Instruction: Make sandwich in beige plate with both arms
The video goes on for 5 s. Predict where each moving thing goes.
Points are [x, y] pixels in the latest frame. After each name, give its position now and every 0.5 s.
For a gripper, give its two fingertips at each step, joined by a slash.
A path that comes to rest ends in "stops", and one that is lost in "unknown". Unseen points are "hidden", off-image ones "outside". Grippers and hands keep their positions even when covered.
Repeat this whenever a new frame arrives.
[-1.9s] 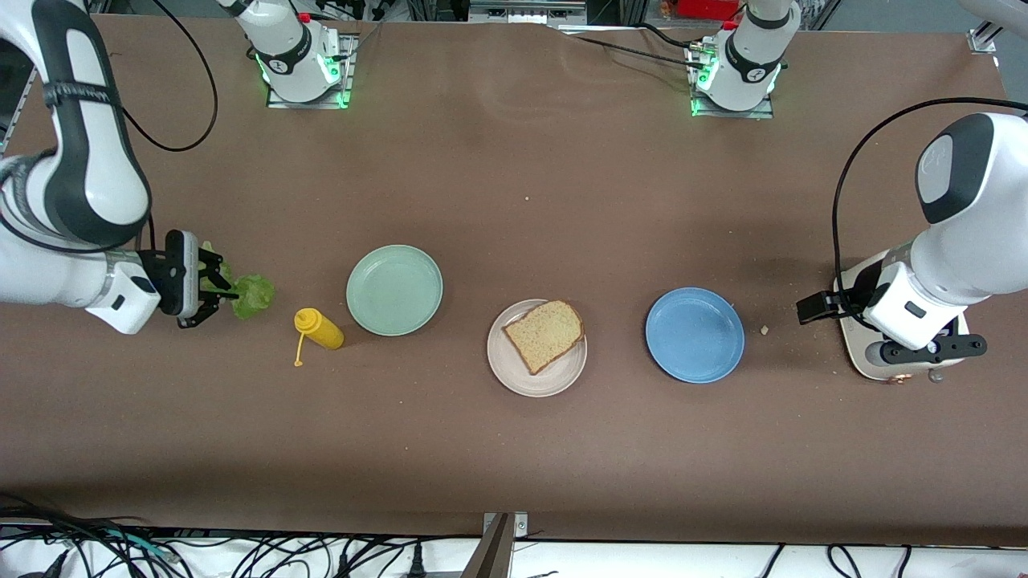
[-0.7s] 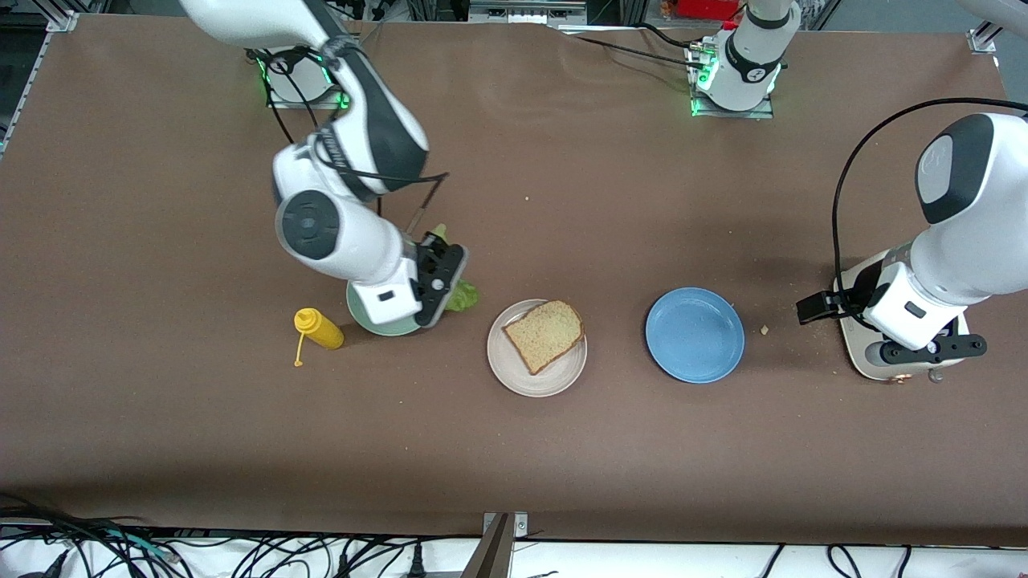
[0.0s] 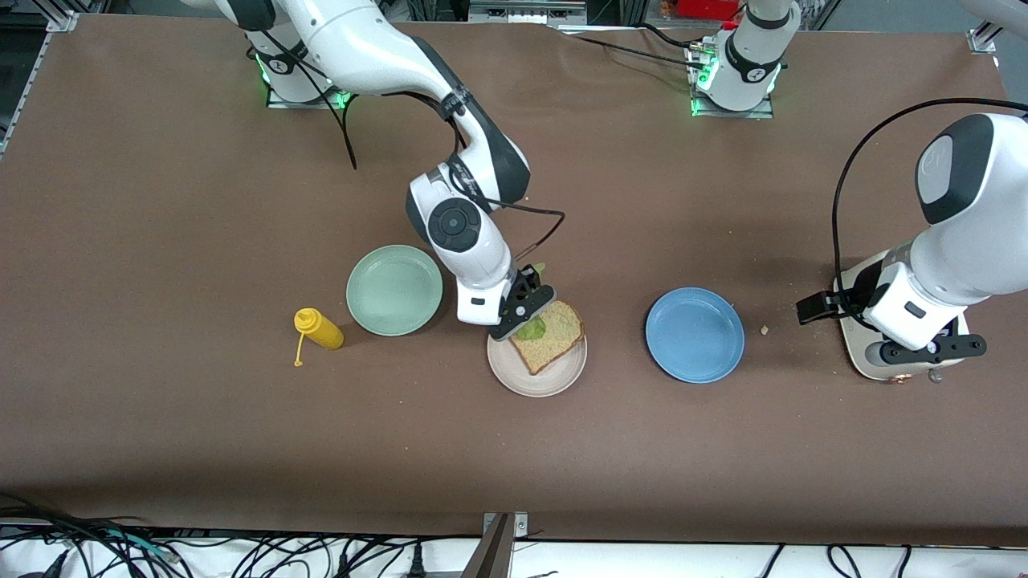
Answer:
green lettuce leaf: [532, 316] [548, 328] stops
robot's left gripper: [802, 317]/[858, 312] [802, 317]/[858, 312] [802, 317]/[858, 312] [802, 317]/[858, 312] [802, 317]/[858, 312] [821, 320]/[877, 313] [919, 315]/[974, 308] [994, 289]/outside [951, 290]/[997, 282] [926, 289]/[965, 282] [943, 283]/[949, 282]
robot's right gripper: [513, 310]/[517, 307] [538, 323]/[542, 321] [542, 330]/[546, 328] [531, 339]/[558, 328] [518, 340]/[558, 320] [435, 326]/[480, 304] [254, 310]/[307, 292] [139, 252]/[200, 238] [61, 193]/[129, 184] [91, 218]/[155, 210] [89, 216]/[155, 209]

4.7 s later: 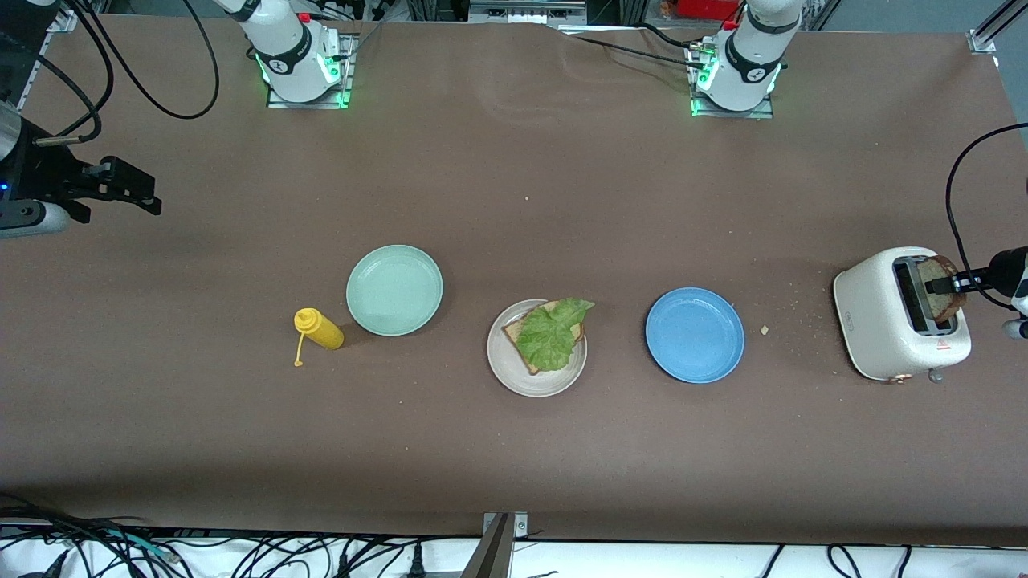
bread slice with brown crust: [938, 289] [960, 287] [983, 286] [845, 304] [705, 323] [590, 334] [538, 330] [533, 331] [534, 337] stops
robot's left gripper: [929, 287]/[956, 282] [956, 283]/[962, 282] [993, 270]/[998, 269] [866, 269]/[871, 269] [683, 291]/[686, 290] [584, 329]/[586, 327] [538, 311]/[541, 309] [535, 315]/[538, 314] [538, 324]/[541, 322] [534, 324]/[559, 313] [545, 305]/[582, 295]

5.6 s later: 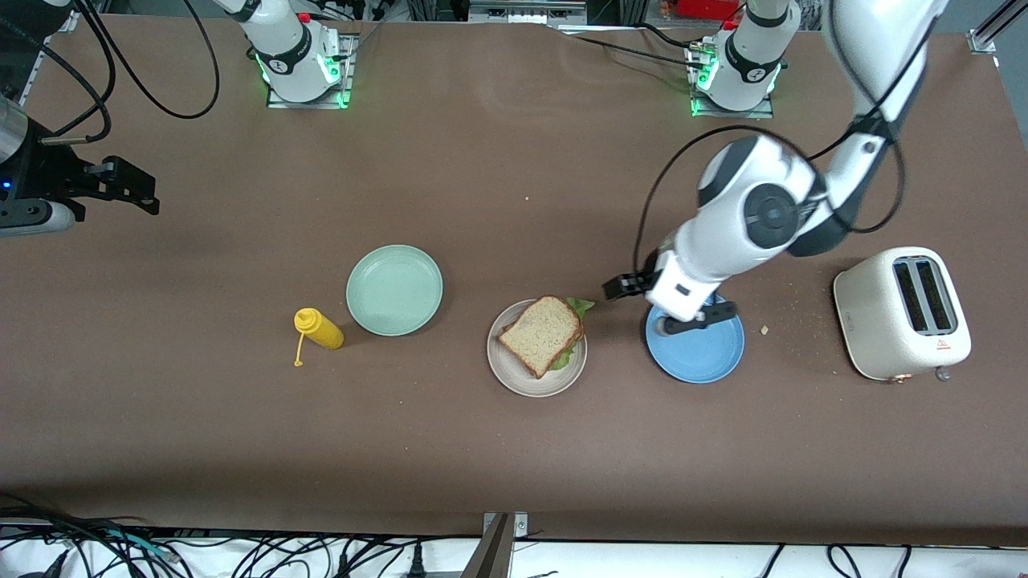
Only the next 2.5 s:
robot's left gripper: [608, 295]/[652, 284] [741, 308]/[791, 296] [809, 311]/[861, 302] [845, 313]/[899, 301] [849, 313]/[904, 301] [838, 307]/[893, 297]

